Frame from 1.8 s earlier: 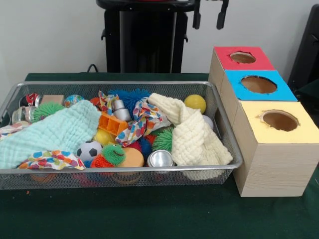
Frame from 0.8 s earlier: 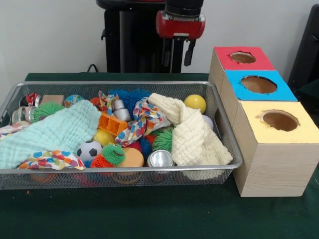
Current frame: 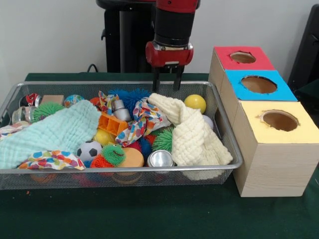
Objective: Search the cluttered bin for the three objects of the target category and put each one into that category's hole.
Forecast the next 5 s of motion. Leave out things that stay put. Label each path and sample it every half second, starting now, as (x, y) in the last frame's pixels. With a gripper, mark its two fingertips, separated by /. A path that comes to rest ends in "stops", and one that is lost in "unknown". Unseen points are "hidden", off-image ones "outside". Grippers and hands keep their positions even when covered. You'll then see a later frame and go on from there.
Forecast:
cream cloth: (193, 136) (193, 136) (193, 136) (192, 138) (189, 140) (186, 141) (185, 142) (185, 142) (181, 141) (175, 139) (166, 138)
green and orange spiky toy: (108, 159) (108, 159) (108, 159) (108, 159) (108, 159) (107, 159) (102, 156) (90, 152) (85, 151) stops
gripper: (172, 91)/(158, 92) (174, 102)/(160, 104) (175, 109)/(163, 111) (171, 108)/(159, 110) (156, 115)/(142, 117) (149, 121)/(136, 122) (147, 124)/(133, 126) (143, 128)/(143, 128) (134, 131)/(134, 131) (125, 129)/(125, 129) (115, 128)/(115, 128)

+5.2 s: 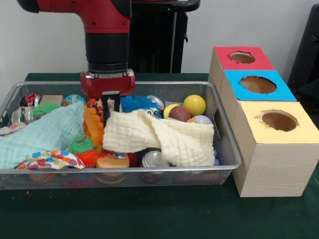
cream cloth: (160, 138) (148, 135) (129, 130) (103, 116) (98, 106) (101, 99) (103, 91) (98, 82) (97, 76) (102, 76) (112, 79)
gripper: (109, 128)/(109, 128) (95, 121)/(95, 121) (77, 112)/(77, 112) (62, 86)/(62, 86) (64, 71)/(64, 71) (75, 63)/(75, 63) (82, 58)/(82, 58) (77, 49)/(77, 49) (77, 37)/(77, 37) (89, 38)/(89, 38) (111, 47)/(111, 47)

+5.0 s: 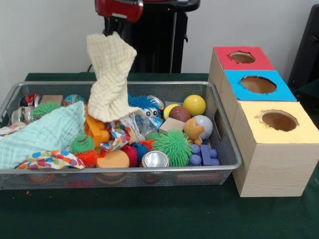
cream cloth: (112, 79) (120, 83) (125, 86) (121, 90) (116, 98) (116, 106) (121, 105) stops
gripper: (105, 43)/(105, 43) (125, 56)/(125, 56) (140, 65)/(140, 65) (135, 75)/(135, 75) (121, 88)/(121, 88) (128, 103)/(118, 103) (150, 105)/(134, 105) (175, 104)/(160, 104) (192, 103)/(177, 103) (189, 108)/(173, 108) (186, 112)/(171, 112)

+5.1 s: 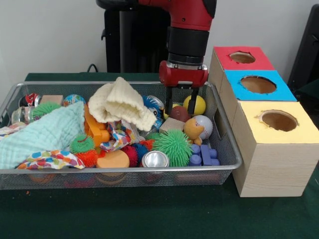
gripper: (186, 114)/(170, 114) (192, 118)/(175, 118) (206, 119)/(189, 120) (211, 119)/(195, 120) (210, 121)/(194, 122) (207, 122)/(191, 123) (207, 122)/(192, 123) (207, 124)/(192, 124) (206, 124)/(191, 125) (205, 122)/(190, 124) (197, 121)/(182, 121)

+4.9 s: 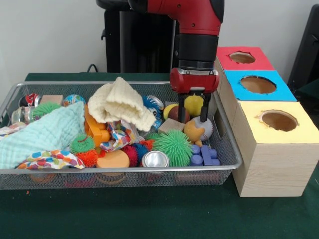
small tan toy bear: (194, 133) (194, 133) (194, 133) (195, 133) (195, 134) (196, 135) (197, 137) (196, 138) (199, 141) (200, 137) (203, 117)
gripper: (199, 121)/(183, 122) (193, 120)/(177, 120) (192, 122)/(176, 123) (191, 124)/(175, 124) (191, 126)/(175, 127) (193, 128)/(177, 128) (194, 131)/(178, 132) (192, 134)/(184, 134) (195, 137)/(195, 137) (198, 133)/(198, 133) (201, 98)/(201, 98)

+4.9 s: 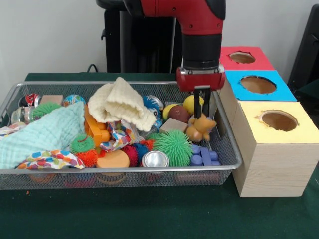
small tan toy bear: (200, 128) (208, 90) (218, 65) (240, 48) (249, 27) (241, 24) (233, 38) (235, 40) (242, 39) (248, 37) (249, 34)
gripper: (200, 116)/(200, 116) (204, 74)/(204, 74) (217, 55)/(217, 55) (237, 38)/(237, 38) (250, 16)/(250, 16) (242, 13)/(242, 13) (233, 26)/(233, 26) (236, 32)/(236, 32) (245, 30)/(245, 30) (251, 29)/(251, 29) (252, 26)/(252, 26)

